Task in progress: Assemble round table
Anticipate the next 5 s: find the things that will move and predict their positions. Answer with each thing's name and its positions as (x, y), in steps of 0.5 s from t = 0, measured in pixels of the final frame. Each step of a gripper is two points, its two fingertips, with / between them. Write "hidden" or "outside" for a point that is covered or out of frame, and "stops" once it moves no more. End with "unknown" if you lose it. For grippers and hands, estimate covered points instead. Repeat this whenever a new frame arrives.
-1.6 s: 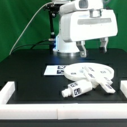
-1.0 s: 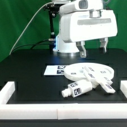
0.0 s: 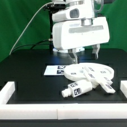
white cylindrical table leg: (77, 89) (77, 89) (77, 89) (77, 89) (77, 89) (77, 88) (74, 88) (64, 86) (52, 80) (48, 76) (43, 73)
gripper: (78, 63)/(93, 59) (77, 63)/(93, 60) (71, 64)/(92, 61) (69, 68)/(90, 66) (69, 72)/(85, 73) (65, 86)/(81, 88) (68, 90)/(77, 92) (55, 90)/(62, 92) (45, 82)/(51, 84) (36, 77)/(41, 79) (35, 76)/(39, 78)

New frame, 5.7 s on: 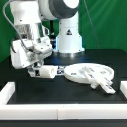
white cylindrical table leg: (43, 72) (40, 73) (38, 74) (32, 74) (33, 74) (35, 74) (37, 74) stops
gripper: (39, 72)/(35, 75) (37, 71)/(29, 74) (39, 72)/(31, 75) (35, 72)/(28, 74) (38, 71)/(26, 76) (40, 69)/(25, 76) (49, 59)/(35, 67) (53, 59)/(44, 67) (64, 52)/(66, 58) (63, 54)/(71, 58) (81, 59)/(98, 64)

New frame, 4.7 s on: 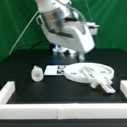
white cross-shaped table base: (98, 79) (98, 79) (98, 79) (98, 79) (99, 79) (90, 64) (71, 52) (46, 53) (42, 54) (30, 60) (36, 68)
gripper: (68, 56)/(79, 60) (79, 60)/(97, 64) (79, 70)/(96, 76) (82, 75)/(98, 81) (86, 77)/(93, 80) (75, 61)/(83, 62) (56, 48)/(64, 49) (33, 49)/(40, 49) (28, 51)/(35, 51) (14, 58)/(20, 58) (21, 65)/(27, 67)

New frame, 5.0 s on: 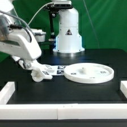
white cross-shaped table base: (36, 68) (34, 75) (34, 81) (34, 85) (33, 86) (29, 88) (28, 89) stops
gripper: (21, 65)/(27, 67) (21, 67)/(27, 70) (17, 80)/(22, 83) (18, 83)/(24, 86) (18, 83)/(25, 86) (15, 80)/(30, 85) (35, 58)/(53, 60) (41, 59)/(60, 62) (64, 56)/(83, 59) (75, 52)/(93, 55) (81, 54)/(98, 56)

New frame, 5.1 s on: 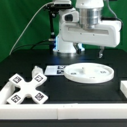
white round tabletop: (89, 73) (89, 73) (89, 73) (90, 73) (91, 74) (91, 75) (87, 82) (86, 90) (89, 94) (90, 93) (92, 93)
gripper: (81, 54)/(98, 56) (77, 66)/(92, 69) (82, 69)/(97, 73) (85, 70)/(95, 72) (84, 70)/(94, 72) (85, 70)/(96, 71) (77, 81)/(90, 82) (77, 84)/(90, 85) (83, 91)/(97, 92) (85, 90)/(99, 92) (82, 80)/(103, 83)

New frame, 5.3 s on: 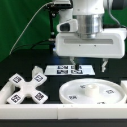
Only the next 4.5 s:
white cylindrical table leg: (38, 74) (38, 74) (38, 74) (38, 74) (38, 74) (38, 74) (38, 74) (38, 74) (37, 74) (50, 63)
gripper: (79, 69)/(100, 71) (71, 67)/(91, 67) (51, 58)/(70, 60) (32, 61)/(51, 61) (27, 66)/(46, 67) (26, 71)/(44, 72) (29, 73)/(46, 74) (29, 74)/(46, 75) (33, 74)/(43, 75) (44, 64)/(55, 67)

